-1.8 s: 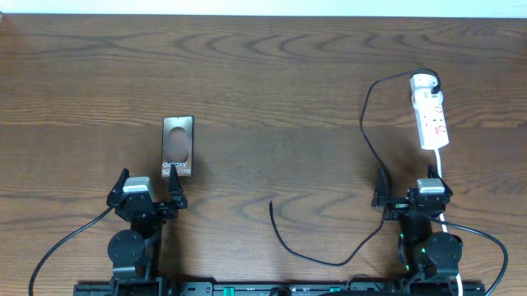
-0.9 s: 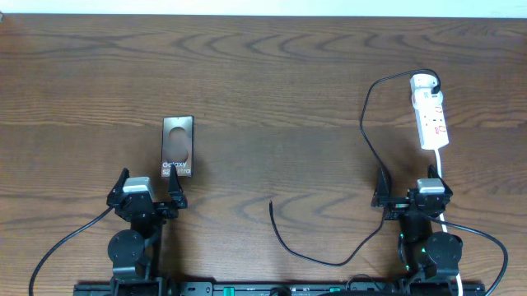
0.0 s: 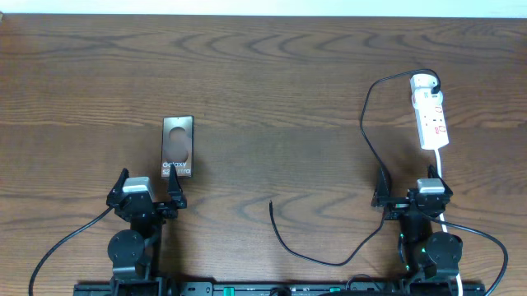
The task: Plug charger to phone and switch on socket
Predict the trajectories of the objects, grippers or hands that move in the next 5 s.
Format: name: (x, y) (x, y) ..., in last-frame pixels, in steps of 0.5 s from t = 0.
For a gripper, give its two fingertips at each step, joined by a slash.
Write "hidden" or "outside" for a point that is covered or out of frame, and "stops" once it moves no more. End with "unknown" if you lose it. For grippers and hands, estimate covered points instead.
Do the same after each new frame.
robot's left gripper: (129, 172)/(172, 170) (129, 173)/(172, 169) (120, 132)/(165, 126) (159, 113)/(171, 111) (149, 124)/(187, 119) (157, 144)/(194, 139) (159, 145)/(195, 140) (159, 148)/(194, 144) (158, 147)/(194, 145) (160, 152)/(195, 149) (165, 152)/(200, 150)

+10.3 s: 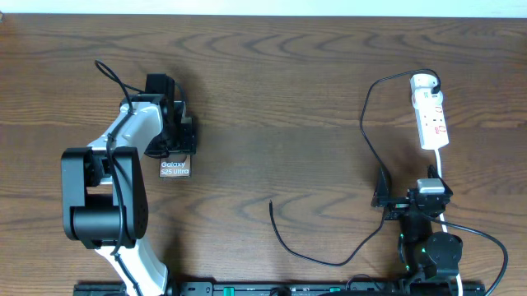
Galaxy smartphone: (175, 146) (177, 146) (179, 118) (203, 115) (217, 113) (219, 111) (215, 111) (187, 122) (168, 137) stops
robot's left gripper: (166, 151)/(192, 151) (167, 150)/(192, 150) (170, 120)/(197, 119) (202, 123)/(216, 100) (227, 125)/(225, 91) (224, 122)/(220, 86) (224, 122)/(220, 86) (183, 141)/(186, 111) (166, 150)/(171, 120) stops
robot's right gripper: (382, 168)/(428, 167) (382, 168)/(428, 167) (382, 168)/(428, 167) (382, 168)/(428, 167) (382, 168)/(428, 167) (382, 168)/(428, 167) (382, 168)/(428, 167) (382, 168)/(428, 167) (381, 168)/(428, 166) (383, 157)/(430, 149) (326, 82)/(345, 71)

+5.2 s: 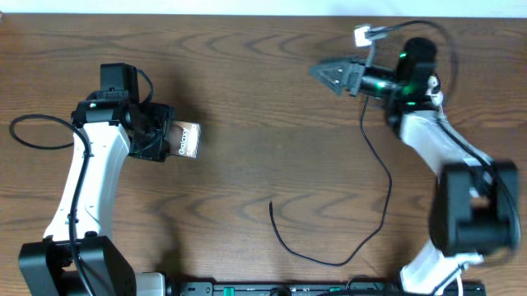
Galaxy smartphone: (167, 137) (169, 137) (173, 137) (183, 139) (192, 141) (192, 141) (194, 141) (194, 141) (203, 134) (236, 97) (263, 64)
robot's left gripper: (165, 149)/(171, 120) (164, 150)/(166, 120) (176, 150)/(178, 121) (187, 151)/(187, 121) (195, 155)/(194, 125) (195, 155)/(195, 125) (198, 155)/(198, 126) (198, 155)/(197, 126) (198, 152)/(201, 117) (194, 107)/(213, 81) (209, 83)/(227, 64)
robot's right gripper: (309, 67)/(316, 64) (227, 107)/(234, 114) (203, 120)/(214, 127) (197, 132)/(209, 138) (195, 139)/(202, 141) (197, 140)/(200, 141) (199, 140)/(200, 140) (200, 140)/(200, 140) (210, 131)/(210, 131) (269, 85)/(269, 85) (272, 64)/(272, 64)

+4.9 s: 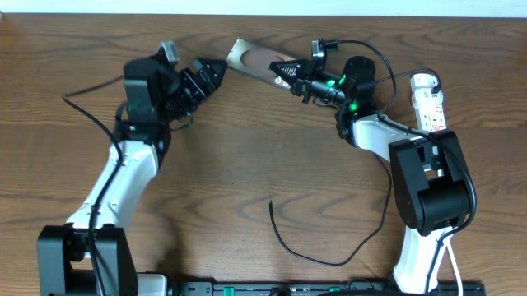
Galaxy smartphone: (263, 67) (253, 69) (235, 82) (223, 88) (217, 91) (215, 89) (214, 90) (186, 96) (138, 105) (147, 124) (124, 129)
robot's left gripper: (208, 81)/(226, 63) (212, 81)/(219, 60) (203, 80)/(205, 56) (198, 79)/(200, 55) (199, 78)/(200, 57) (197, 73)/(197, 72) (197, 73)/(197, 72) (179, 74)/(179, 73) (120, 89)/(119, 88) (133, 102)/(133, 101) (110, 107)/(110, 107)
robot's right gripper: (272, 65)/(272, 66) (262, 67)/(262, 67) (237, 82)/(237, 82) (224, 90)/(224, 91) (222, 92)/(222, 93) (222, 90)/(222, 91) (220, 87)/(221, 95) (217, 79)/(222, 102) (225, 90)/(237, 109) (245, 112)/(281, 120) (253, 184)/(288, 182)

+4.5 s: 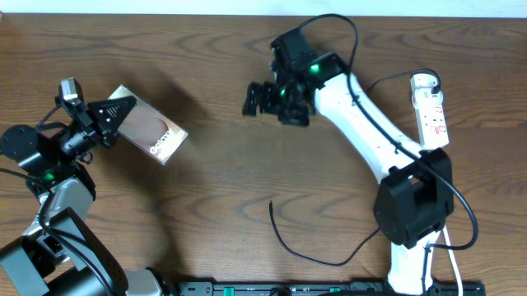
Galaxy smartphone: (147, 124) (124, 129) (105, 133) (105, 133) (105, 133) (105, 133) (105, 133) (105, 133) (105, 133) (107, 133) (129, 131)
black charger cable: (363, 170) (363, 170) (363, 170) (363, 170) (363, 170) (363, 170) (363, 170) (363, 169) (362, 168) (353, 153) (342, 149)
robot's left gripper: (133, 102)/(133, 101) (110, 107)/(110, 107) (86, 113)/(86, 112) (86, 113)/(86, 112) (86, 113)/(86, 112) (86, 113)/(86, 112) (86, 113)/(86, 112) (86, 113)/(86, 112) (86, 113)/(86, 112) (87, 113)/(86, 113) (115, 107)/(115, 106)
robot's right gripper: (245, 112)/(281, 120) (253, 184)/(288, 182) (259, 215)/(286, 212) (265, 219)/(281, 217) (267, 219)/(277, 218) (265, 218)/(276, 217) (263, 217)/(274, 216) (267, 217)/(270, 217) (269, 216)/(269, 216) (251, 131)/(251, 131) (238, 158)/(238, 158)

